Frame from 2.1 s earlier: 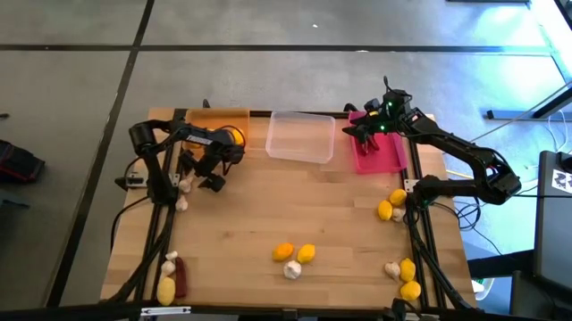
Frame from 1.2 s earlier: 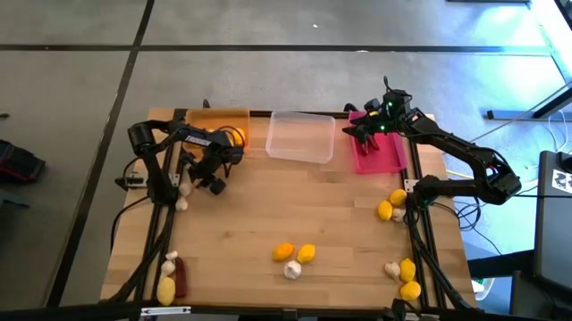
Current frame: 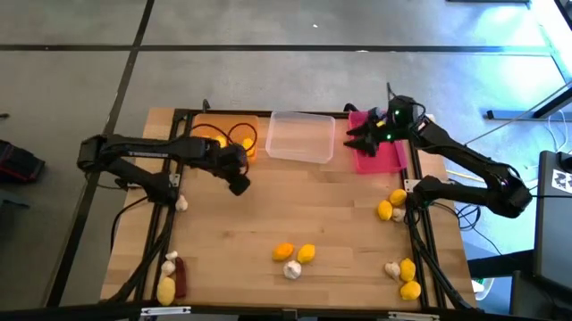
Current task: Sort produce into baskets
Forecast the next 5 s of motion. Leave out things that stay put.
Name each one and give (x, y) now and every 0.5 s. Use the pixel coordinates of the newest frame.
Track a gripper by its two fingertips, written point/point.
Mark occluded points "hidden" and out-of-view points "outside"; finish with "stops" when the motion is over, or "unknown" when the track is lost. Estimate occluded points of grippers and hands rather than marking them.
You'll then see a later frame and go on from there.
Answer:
small garlic bulb: (227, 181) (273, 180) (294, 185) (291, 185) (288, 185) (289, 185) (290, 184) (293, 183) (299, 179) (306, 174) (306, 174)
robot's left gripper: (240, 173)/(240, 174) (281, 173)/(281, 174) (301, 181)/(301, 182) (297, 184)/(297, 185) (296, 182)/(298, 190) (288, 177)/(291, 186) (283, 177)/(288, 191) (287, 181)/(290, 191) (297, 176)/(300, 183) (306, 174)/(309, 182) (306, 172)/(309, 180)
robot's right gripper: (344, 144)/(346, 134) (334, 165)/(337, 151) (331, 182)/(331, 166) (331, 182)/(332, 167) (325, 182)/(327, 167) (324, 184)/(326, 169) (324, 184)/(326, 170) (324, 184)/(327, 169) (322, 189)/(321, 174) (315, 188)/(313, 172) (312, 175)/(312, 174)

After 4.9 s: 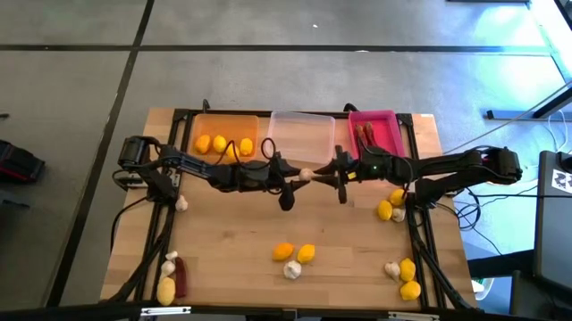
small garlic bulb: (307, 175) (315, 163) (332, 141) (333, 135) (326, 144) (327, 143) (328, 142) (326, 139) stops
robot's left gripper: (307, 173)/(309, 181) (305, 171)/(310, 184) (296, 182)/(301, 194) (295, 182)/(300, 195) (295, 182)/(300, 195) (295, 182)/(300, 195) (295, 182)/(300, 195) (281, 188)/(284, 202) (280, 217)/(282, 232) (285, 242)/(286, 257) (282, 238)/(284, 253)
robot's right gripper: (312, 177)/(312, 174) (317, 170)/(317, 169) (346, 138)/(347, 136) (335, 135)/(336, 134) (329, 144)/(330, 143) (329, 147)/(329, 145) (327, 147)/(331, 142) (325, 160)/(326, 153) (325, 191)/(324, 183) stops

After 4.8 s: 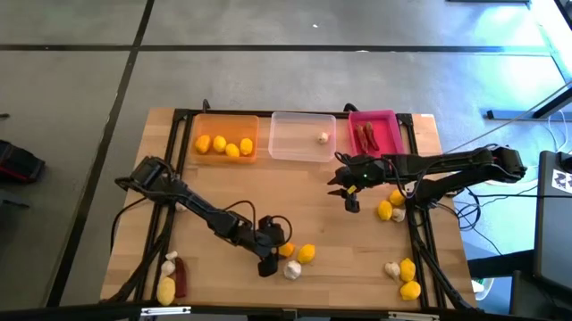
orange-yellow lemon: (284, 250) (284, 241) (279, 231) (266, 188) (252, 151) (244, 142) (236, 134) stops
robot's left gripper: (284, 242)/(285, 257) (282, 236)/(283, 249) (278, 224)/(280, 236) (265, 185)/(268, 197) (241, 135)/(248, 144) (229, 122)/(239, 127) (231, 128)/(241, 132) (232, 126)/(245, 133) (235, 153)/(246, 165) (214, 182)/(224, 194) (185, 191)/(195, 203)
robot's right gripper: (328, 193)/(328, 185) (328, 193)/(328, 185) (328, 193)/(327, 185) (328, 186)/(328, 178) (323, 180)/(324, 171) stops

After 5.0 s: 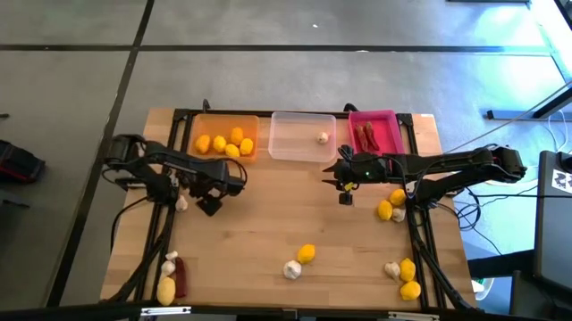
small garlic bulb: (181, 204) (181, 204) (181, 204) (185, 202) (200, 202) hidden hidden hidden (284, 127) stops
robot's left gripper: (185, 191)/(195, 203) (182, 196)/(190, 210) (180, 200)/(184, 210) (184, 202)/(185, 207) (211, 198)/(212, 203) (251, 184)/(252, 189) (278, 144)/(280, 149) (284, 125)/(286, 129) (281, 127)/(283, 131) (278, 126)/(283, 133) (284, 133)/(288, 142)

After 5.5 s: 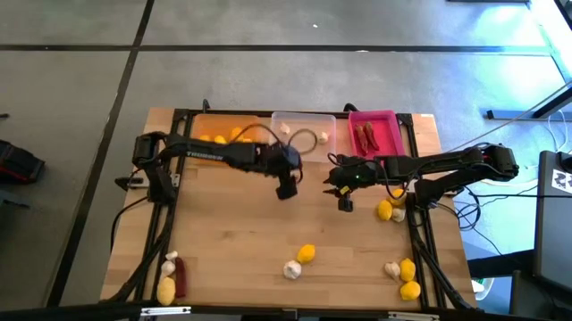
yellow lemon: (306, 254) (306, 254) (306, 254) (306, 254) (305, 254) (309, 255) (332, 261) (355, 266) (369, 270) (368, 268) (365, 266)
robot's left gripper: (295, 168)/(297, 179) (297, 209)/(299, 220) (306, 243)/(306, 255) (305, 255)/(303, 266) (303, 251)/(301, 256) (312, 249)/(310, 253) (303, 243)/(302, 245) (295, 221)/(295, 223) (295, 221)/(294, 224) stops
robot's right gripper: (324, 193)/(324, 185) (326, 206)/(324, 199) (327, 212)/(326, 204) (328, 210)/(327, 202) (329, 209)/(328, 201) (329, 209)/(328, 201) (331, 209)/(330, 202) (334, 208)/(333, 201) (363, 227)/(362, 219) (368, 251)/(366, 243) (372, 266)/(368, 254)

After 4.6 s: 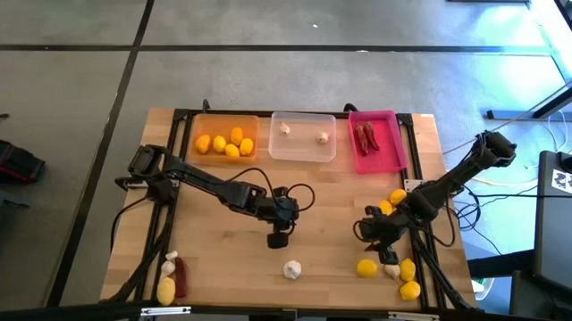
yellow lemon: (367, 267) (365, 266) (368, 266) (366, 267) (366, 264) (368, 260) (367, 233) (352, 199) (339, 185) (329, 195) (324, 197)
robot's left gripper: (295, 221)/(295, 225) (296, 224)/(296, 228) (297, 224)/(297, 228) (297, 222)/(297, 225) (297, 222)/(297, 225) (298, 222)/(298, 225) (300, 220)/(300, 223) (305, 208)/(306, 216) (321, 192)/(320, 207) (326, 192)/(321, 205) (327, 194)/(321, 206)
robot's right gripper: (365, 251)/(363, 242) (372, 266)/(368, 252) (369, 272)/(364, 256) (369, 276)/(365, 260) (369, 272)/(366, 256) (371, 265)/(369, 256) (369, 237)/(368, 228) (354, 203)/(355, 194) (341, 190)/(342, 180) (332, 200)/(331, 191) (327, 204)/(325, 194)

